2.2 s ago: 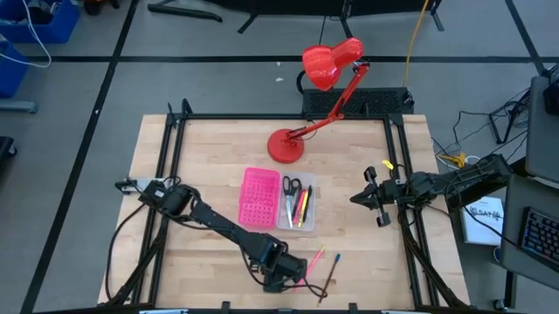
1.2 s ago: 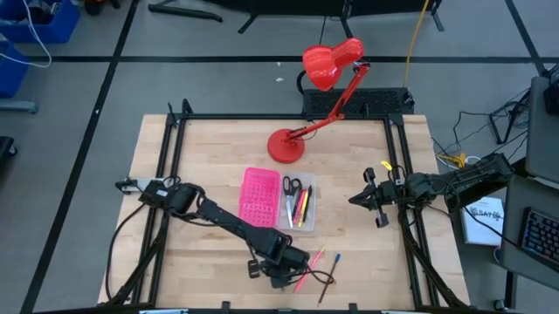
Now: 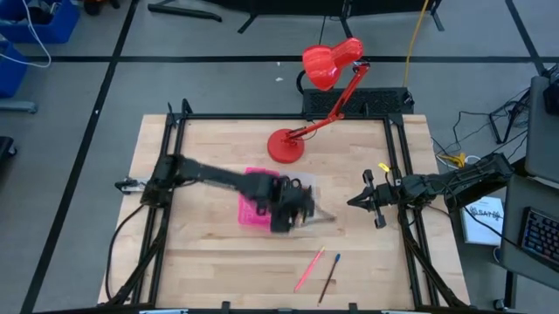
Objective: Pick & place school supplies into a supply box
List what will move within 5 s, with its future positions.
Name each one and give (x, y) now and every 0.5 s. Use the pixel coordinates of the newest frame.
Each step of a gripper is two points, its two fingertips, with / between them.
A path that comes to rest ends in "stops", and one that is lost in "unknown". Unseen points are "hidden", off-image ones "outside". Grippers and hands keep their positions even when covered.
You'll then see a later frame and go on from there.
robot's left gripper: (294, 214)/(293, 214) (294, 202)/(294, 202) (294, 190)/(294, 190) (213, 154)/(213, 154) (213, 172)/(213, 172) (211, 182)/(211, 182) (215, 191)/(215, 191) (216, 185)/(216, 187) (216, 184)/(216, 187) (215, 184)/(215, 186) (211, 181)/(211, 183)
robot's right gripper: (347, 203)/(347, 203) (347, 203)/(347, 203) (347, 204)/(347, 204) (348, 202)/(348, 202) (349, 200)/(349, 200) (344, 189)/(344, 189) (342, 190)/(342, 190) (342, 187)/(342, 187) (321, 196)/(321, 196) (305, 254)/(305, 254) (317, 292)/(317, 292)

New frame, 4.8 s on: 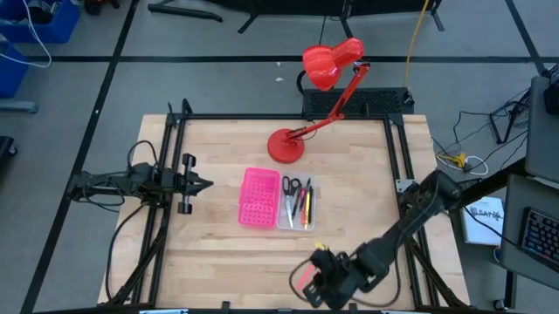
robot's right gripper: (312, 283)/(312, 283) (328, 294)/(328, 294) (325, 282)/(325, 282) (334, 272)/(334, 272) (348, 257)/(348, 257) (347, 255)/(347, 255) (350, 231)/(350, 231) (349, 259)/(349, 259) (338, 268)/(345, 269) (330, 258)/(339, 259) (335, 261)/(343, 262)

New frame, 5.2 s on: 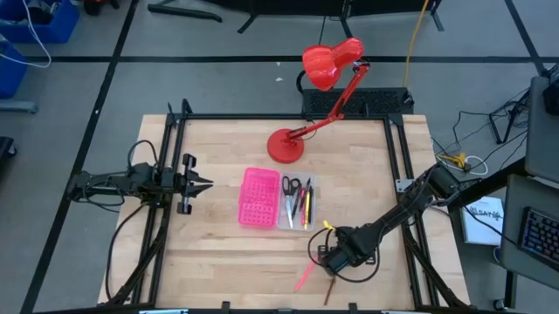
brown pencil with blue eraser: (334, 279) (339, 281) (332, 260) (317, 225) (304, 197) (302, 198) (304, 199) (305, 201) stops
robot's right gripper: (337, 259)/(343, 260) (338, 260)/(339, 260) (330, 249)/(331, 249) (308, 213)/(308, 213) (303, 174)/(303, 174) (300, 176)/(301, 176) (301, 181)/(301, 182) (301, 183)/(304, 183) (299, 179)/(307, 179) (311, 183)/(316, 182) (297, 171)/(300, 170)

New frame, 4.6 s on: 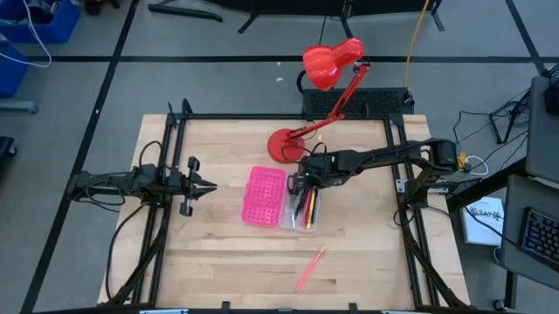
robot's left gripper: (217, 185)/(216, 188) (217, 186)/(217, 189) (218, 186)/(218, 189) (219, 177)/(219, 179) (219, 176)/(219, 179) (222, 175)/(222, 177) (246, 189)/(246, 189) (306, 222)/(306, 223) (329, 243)/(330, 244) (328, 249)/(330, 254) (329, 246)/(330, 253)
robot's right gripper: (306, 183)/(311, 182) (300, 166)/(302, 163) (328, 176)/(328, 175) (342, 192)/(342, 191) (351, 192)/(351, 192) (357, 197)/(357, 197) (356, 198)/(356, 198) (365, 219)/(365, 219) (384, 235)/(384, 235) (369, 220)/(369, 220) (368, 220)/(368, 220)

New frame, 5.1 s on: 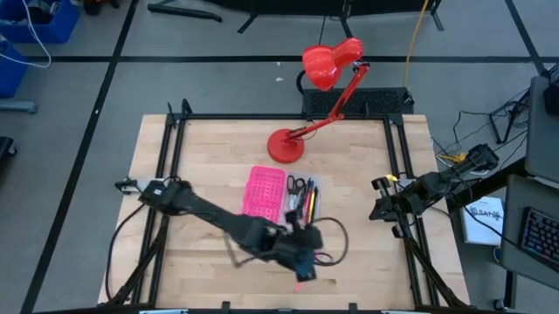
robot's left gripper: (322, 241)/(323, 243) (285, 205)/(285, 205) (275, 173)/(275, 174) (243, 181)/(243, 182) (231, 190)/(231, 191) (221, 196)/(221, 196) (217, 182)/(217, 184) stops
robot's right gripper: (368, 220)/(368, 220) (366, 222)/(366, 222) (361, 223)/(361, 223) (350, 214)/(350, 214) (350, 214)/(350, 214) (351, 212)/(351, 212) (347, 206)/(347, 206) (337, 233)/(337, 233) (328, 245)/(324, 238) (325, 253)/(320, 244) (322, 254)/(316, 247)

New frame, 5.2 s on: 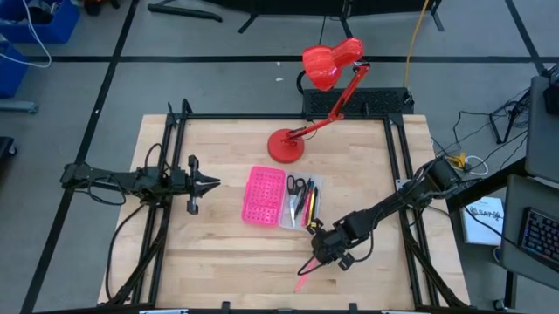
pink pencil: (309, 270) (306, 267) (309, 253) (304, 216) (305, 198) (304, 204) (300, 201) (300, 196) stops
robot's right gripper: (322, 256)/(316, 249) (321, 252)/(320, 251) (321, 242)/(321, 242) (317, 206)/(316, 206) (310, 182)/(310, 181) (304, 189)/(304, 188) (300, 188)/(300, 188) (301, 178)/(300, 178) (303, 176)/(297, 173) (298, 179)/(294, 173) (319, 173)/(319, 173)

